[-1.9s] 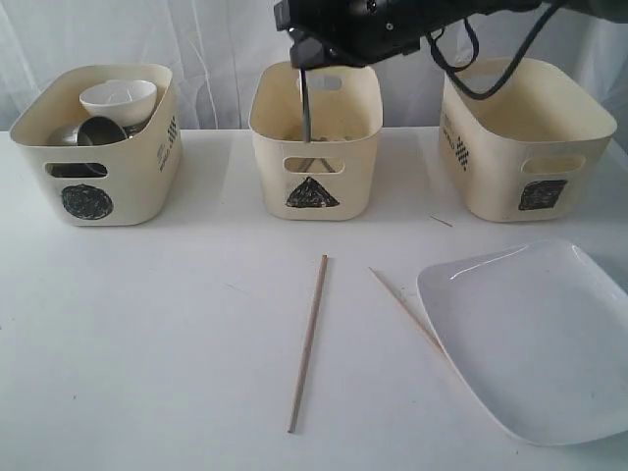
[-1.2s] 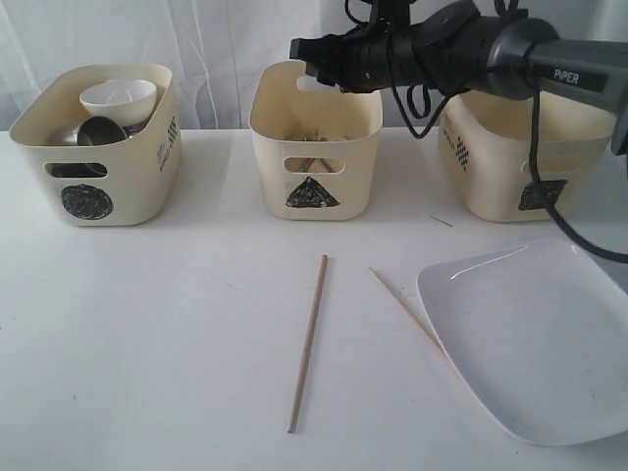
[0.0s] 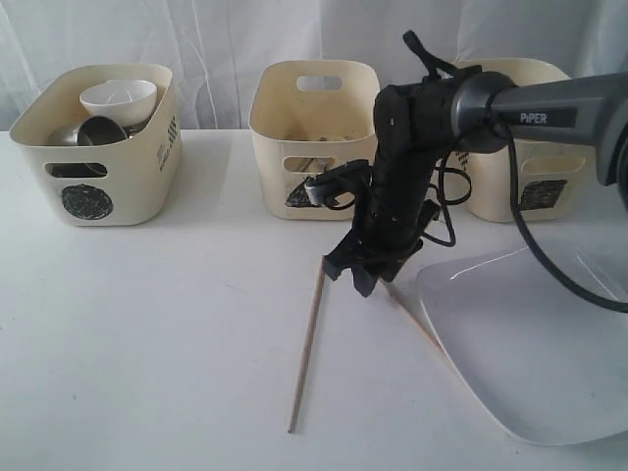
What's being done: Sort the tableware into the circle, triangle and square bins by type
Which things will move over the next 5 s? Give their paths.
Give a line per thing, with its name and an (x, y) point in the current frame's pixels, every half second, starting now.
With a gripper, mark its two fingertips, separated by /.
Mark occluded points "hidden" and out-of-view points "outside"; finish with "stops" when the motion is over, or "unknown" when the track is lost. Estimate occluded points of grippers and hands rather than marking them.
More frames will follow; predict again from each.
wooden chopstick: (420, 328) (422, 333) (353, 332) (331, 189) (325, 91) (344, 60) (362, 84) (325, 103) (309, 121) (307, 139) (306, 146)
robot's right gripper: (360, 290)/(384, 276) (372, 290)/(376, 288) (306, 264)/(310, 264) (290, 122)/(293, 124) outside outside (373, 7)/(383, 11) (348, 20)/(355, 25) (403, 208)/(403, 208) (289, 289)/(289, 289) (278, 317)/(309, 311)

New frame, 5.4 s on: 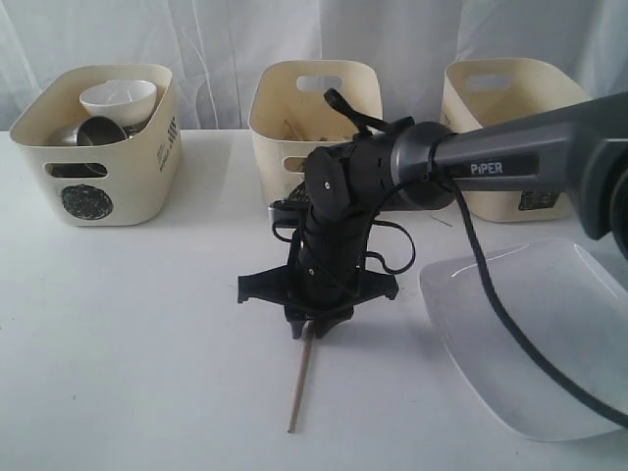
wooden chopstick: (308, 343) (295, 230) (307, 64) hidden hidden hidden hidden hidden hidden hidden hidden
white square plate: (546, 337) (546, 337) (546, 337) (546, 337) (546, 337) (546, 337) (546, 337) (546, 337) (542, 332) (531, 320) (521, 308)
robot's right gripper: (295, 339)/(318, 338) (289, 217)/(294, 217) (307, 25)/(311, 28) (314, 54)/(334, 63) (354, 43)/(355, 43) outside outside outside outside (618, 368)/outside (620, 352)/(621, 355)

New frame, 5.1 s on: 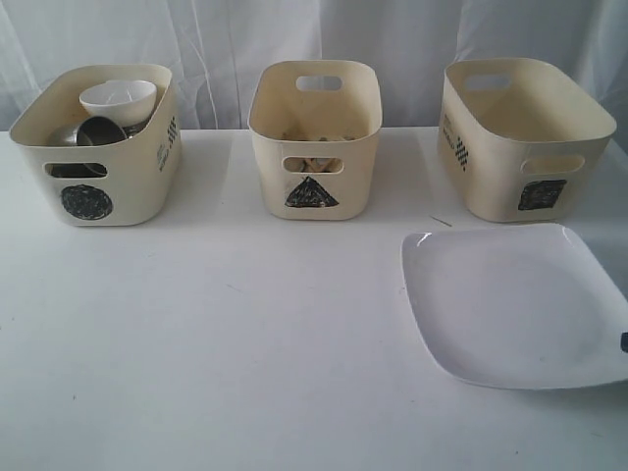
white square plate: (519, 305) (525, 181) (530, 57) (536, 74) (542, 91) (548, 108) stops
robot's right gripper: (619, 345)/(620, 348) (615, 292)/(617, 294) outside outside outside (618, 48)/outside outside outside outside outside outside

